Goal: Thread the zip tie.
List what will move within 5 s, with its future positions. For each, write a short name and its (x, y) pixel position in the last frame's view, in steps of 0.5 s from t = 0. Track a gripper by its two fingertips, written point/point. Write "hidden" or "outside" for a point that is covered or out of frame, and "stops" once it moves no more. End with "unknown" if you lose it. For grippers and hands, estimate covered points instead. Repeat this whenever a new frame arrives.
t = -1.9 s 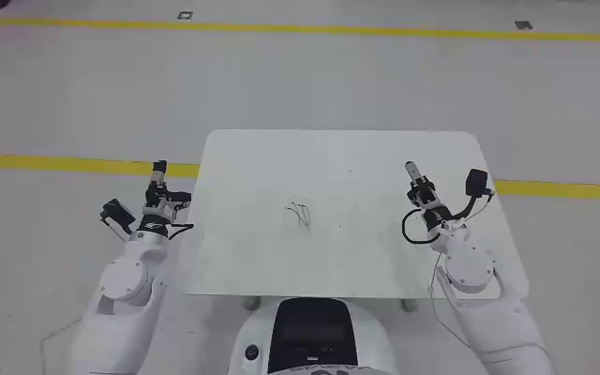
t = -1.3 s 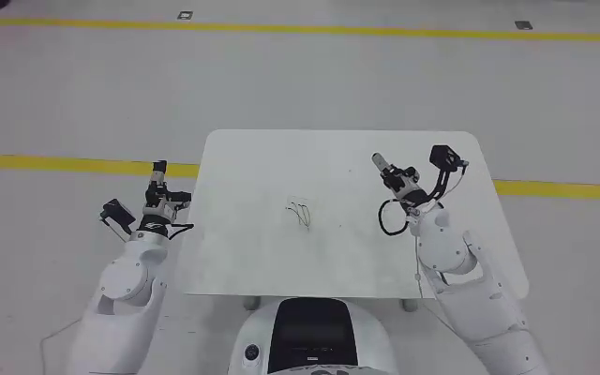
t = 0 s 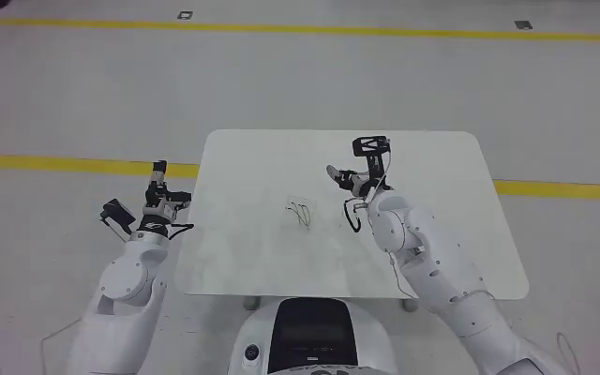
robot's right gripper: (325, 168)/(374, 164) (321, 173)/(371, 159) (320, 177)/(369, 160) (292, 199)/(332, 167) (289, 209)/(326, 174) (281, 223)/(312, 187) (272, 232)/(306, 201) (273, 242)/(306, 210) (272, 241)/(306, 211) (269, 235)/(306, 206) (268, 234)/(304, 205)

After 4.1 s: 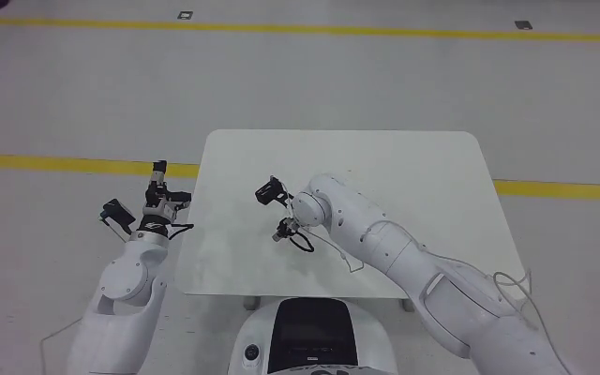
robot's right gripper: (272, 241)/(306, 211) (268, 233)/(304, 204) (268, 236)/(304, 206) (270, 232)/(307, 204) (282, 220)/(300, 208) (286, 221)/(302, 209) (287, 220)/(302, 210) (290, 221)/(298, 214) (291, 221)/(298, 216) (294, 217)/(294, 217) (292, 212)/(292, 211)

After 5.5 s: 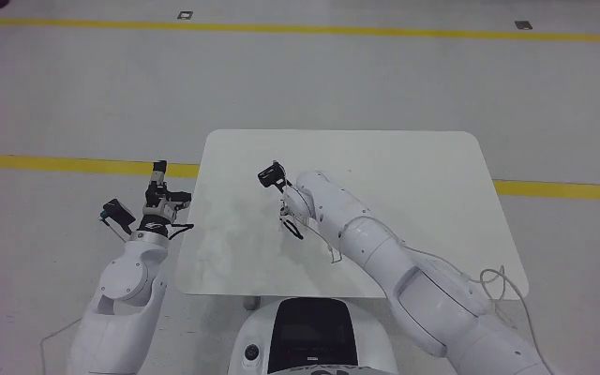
black zip tie: (289, 211) (290, 207) (284, 200) (278, 192) (275, 184) (280, 173) (284, 171) (289, 169) stops
robot's left gripper: (181, 194)/(159, 162) (181, 194)/(159, 162) (181, 194)/(159, 162) (181, 194)/(159, 162) (181, 194)/(159, 162) (181, 194)/(159, 162) (184, 189)/(176, 163) (180, 188)/(196, 172) (167, 183)/(219, 186) (185, 179)/(242, 202) (188, 180)/(245, 204)
robot's right gripper: (290, 207)/(290, 206) (290, 207)/(291, 207) (289, 204)/(289, 204) (273, 188)/(273, 188) (277, 181)/(278, 181) (279, 173)/(280, 173) (283, 169)/(284, 169) (288, 169)/(289, 169) (291, 166)/(292, 167) (289, 162)/(290, 162) (286, 162)/(286, 162)

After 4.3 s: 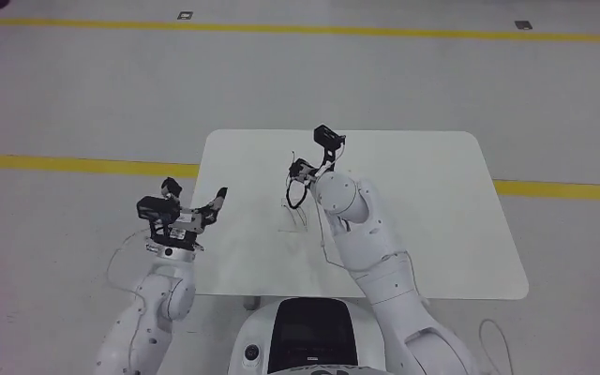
black zip tie: (292, 167) (290, 167) (287, 166) (284, 166) (282, 166) (279, 166) (276, 165) (271, 166) (266, 166) stops
robot's left gripper: (168, 179)/(226, 189) (188, 180)/(245, 204) (187, 178)/(244, 201) (207, 173)/(252, 206) (207, 173)/(252, 206) (207, 173)/(252, 206) (209, 173)/(253, 206) (214, 172)/(254, 207) (222, 168)/(260, 204) stops
robot's right gripper: (291, 165)/(292, 165) (286, 162)/(286, 162) (285, 163)/(286, 163) (280, 163)/(280, 163) (280, 163)/(280, 163) (280, 163)/(280, 163) (276, 162)/(276, 162) (272, 163)/(272, 163) (265, 163)/(265, 164) stops

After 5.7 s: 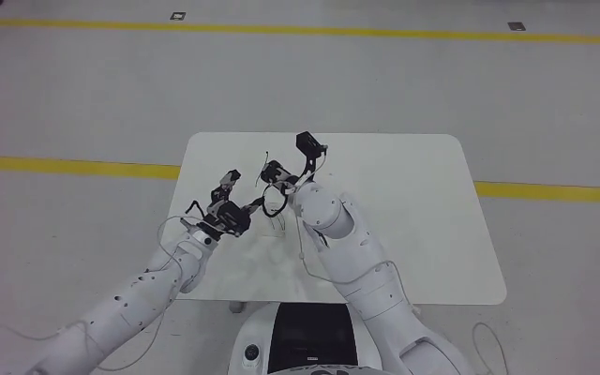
black zip tie: (262, 169) (262, 172) (262, 174) (260, 174) (258, 174) stops
robot's left gripper: (230, 168)/(263, 200) (239, 172)/(260, 194) (241, 174)/(258, 191) (240, 173)/(256, 189) (240, 173)/(255, 188) (242, 175)/(254, 187) (244, 176)/(254, 186) (246, 177)/(253, 184) (250, 182)/(251, 182) (246, 180)/(246, 181) (250, 186)/(250, 186)
robot's right gripper: (264, 166)/(264, 166) (263, 171)/(263, 171) (264, 170)/(264, 170) (261, 172)/(262, 172) (259, 172)/(260, 172) (258, 172)/(259, 172) (257, 173)/(258, 173) (257, 174)/(257, 174) (256, 175)/(256, 175) (255, 164)/(279, 179) (256, 161)/(289, 184)

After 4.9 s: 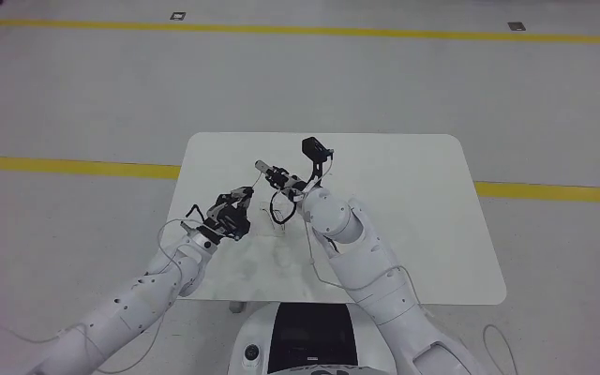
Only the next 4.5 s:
black zip tie: (258, 179) (258, 179) (258, 179) (258, 179) (248, 179) (237, 180) (234, 179) (232, 179) (234, 179) (240, 180)
robot's left gripper: (250, 186)/(250, 186) (250, 186)/(250, 186) (250, 186)/(250, 186) (250, 186)/(250, 186) (245, 184)/(246, 185) (230, 185)/(230, 185) (225, 176)/(226, 176) (224, 177)/(225, 177) (222, 180)/(223, 181) (232, 182)/(233, 182)

